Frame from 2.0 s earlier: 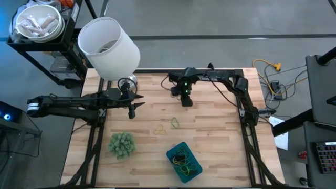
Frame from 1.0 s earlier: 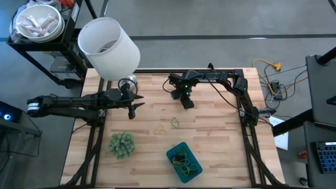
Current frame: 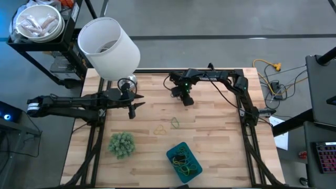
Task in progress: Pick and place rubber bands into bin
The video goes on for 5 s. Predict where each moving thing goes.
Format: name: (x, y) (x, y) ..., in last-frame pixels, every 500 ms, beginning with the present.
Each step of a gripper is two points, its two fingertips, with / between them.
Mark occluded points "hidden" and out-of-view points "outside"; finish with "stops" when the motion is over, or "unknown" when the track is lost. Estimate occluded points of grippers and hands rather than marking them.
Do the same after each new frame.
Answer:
black rubber band: (178, 97) (178, 97) hidden (174, 95) (174, 95) hidden hidden hidden (180, 156) stops
robot's left gripper: (144, 97)/(145, 102) (144, 97)/(145, 102) (144, 97)/(145, 102) (144, 97)/(145, 102) (144, 97)/(145, 102) (145, 98)/(146, 103) (149, 103)/(150, 108) (153, 107)/(154, 111) (159, 106)/(159, 110) (160, 107)/(160, 112) (169, 112)/(168, 117)
robot's right gripper: (182, 101)/(180, 98) (181, 100)/(180, 97) (183, 98)/(182, 98) (181, 95)/(181, 95) (181, 100)/(181, 100) (183, 125)/(183, 125) (183, 149)/(183, 149) (183, 156)/(183, 156) (182, 158)/(181, 154) (183, 153)/(181, 147) (191, 136)/(190, 131)

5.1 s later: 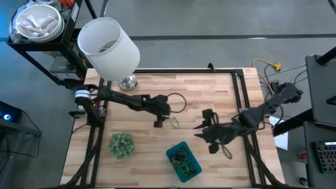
green rubber band: (175, 123) (175, 123) (175, 123) (175, 123) (176, 121) (177, 121) (177, 138) (181, 148) (182, 153) stops
robot's left gripper: (170, 113)/(169, 118) (175, 113)/(174, 118) (175, 116)/(174, 121) (174, 119)/(174, 119) (176, 115)/(176, 115) (179, 117)/(179, 117) (180, 134)/(180, 134) (184, 145)/(184, 145) (186, 149)/(186, 149) (186, 149)/(186, 149) (188, 147)/(184, 151)
robot's right gripper: (194, 134)/(193, 129) (205, 123)/(205, 119) (208, 122)/(207, 119) (208, 122)/(208, 119) (208, 118)/(208, 115) (211, 112)/(211, 110) stops

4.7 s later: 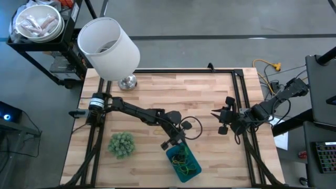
yellow rubber band: (160, 130) (160, 130) (160, 130) (160, 130) (160, 130) (160, 130) (160, 130) (160, 130) (160, 130) (162, 128) (167, 127)
robot's left gripper: (187, 148)/(185, 150) (188, 147)/(184, 151) (183, 129)/(181, 134) (173, 125)/(170, 129) (163, 121)/(161, 125) (161, 123)/(160, 126) (161, 123)/(160, 126) (159, 124)/(158, 128) (159, 125)/(159, 125) (164, 121)/(164, 121) (172, 119)/(172, 119)

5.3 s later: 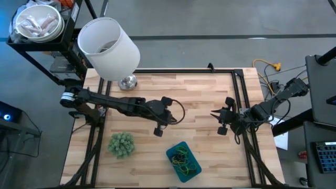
yellow rubber band: (172, 129) (176, 137) (176, 151) (179, 155) (180, 157) stops
robot's left gripper: (176, 120)/(176, 120) (180, 131)/(180, 131) (181, 143)/(181, 143) (185, 152)/(185, 152) (184, 153)/(184, 153) (185, 151)/(182, 154) (188, 144)/(184, 149) (181, 117)/(180, 124) (155, 104)/(156, 110) (149, 100)/(150, 107) (150, 96)/(151, 102)
robot's right gripper: (211, 113)/(211, 112) (211, 113)/(211, 112) (211, 113)/(211, 112) (210, 113)/(211, 112) (210, 114)/(211, 112) (210, 115)/(210, 114) (209, 116)/(210, 114) (208, 114)/(208, 112) (207, 114)/(208, 112) (219, 110)/(219, 108) (222, 108)/(222, 106)

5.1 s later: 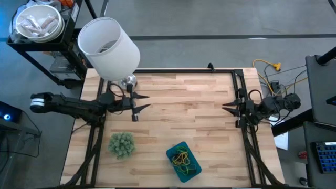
robot's left gripper: (150, 97)/(151, 103) (146, 98)/(147, 104) (146, 98)/(147, 104) (142, 99)/(144, 105) (139, 99)/(140, 105) (138, 102)/(138, 108) (134, 104)/(134, 111) (131, 108)/(131, 114) (134, 109)/(134, 115) stops
robot's right gripper: (222, 108)/(222, 106) (218, 109)/(218, 107) (214, 106)/(214, 104) (212, 104)/(213, 103) (213, 104)/(213, 102) (213, 104)/(213, 102) (213, 104)/(213, 102) (213, 104)/(213, 102) (212, 104)/(213, 103) (211, 110)/(211, 108) (211, 110)/(211, 108)

